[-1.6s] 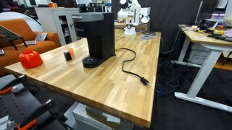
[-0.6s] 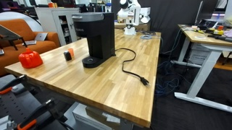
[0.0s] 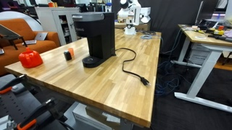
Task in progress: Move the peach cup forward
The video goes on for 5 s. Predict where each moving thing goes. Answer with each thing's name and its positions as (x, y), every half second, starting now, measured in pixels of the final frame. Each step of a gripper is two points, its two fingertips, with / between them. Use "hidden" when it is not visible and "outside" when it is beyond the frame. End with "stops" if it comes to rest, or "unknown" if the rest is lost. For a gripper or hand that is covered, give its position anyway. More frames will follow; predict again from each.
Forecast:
gripper: outside outside outside outside (55, 6)/(42, 7) (55, 5)/(43, 6) (55, 8)/(43, 8) (62, 17)/(51, 17) (63, 18)/(52, 18) (64, 18)/(53, 18) (65, 26)/(55, 26)

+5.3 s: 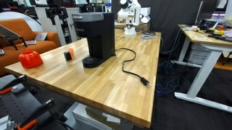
gripper: (65, 25)/(55, 25) (66, 25)/(56, 25) (68, 35)/(59, 34) (69, 41)/(61, 39) (70, 41)/(62, 40) (72, 47)/(64, 46) (74, 52)/(67, 50) (74, 53)/(69, 51) (73, 53)/(70, 52) (73, 53)/(70, 52) (72, 50)/(69, 49)

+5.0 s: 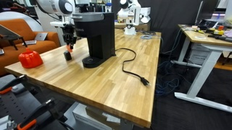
peach plastic cup: (69, 48) (64, 43) (51, 46) (42, 50) (42, 53) (43, 61) (43, 64) (45, 64) (49, 64) (53, 64) (53, 64)
gripper: (72, 50)/(69, 49) (68, 44)/(64, 43) (56, 42)/(52, 41) (43, 53)/(39, 52) (44, 55)/(43, 53) (45, 64)/(47, 62) (41, 65)/(45, 64) (48, 64)/(51, 61) (52, 65)/(54, 63) (52, 65)/(55, 63) (52, 64)/(55, 59)

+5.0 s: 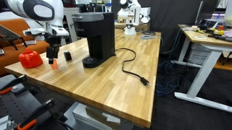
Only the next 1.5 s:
gripper: (52, 64)/(55, 59) (53, 51)/(55, 45) (36, 32)/(38, 27) (8, 19)/(14, 16)

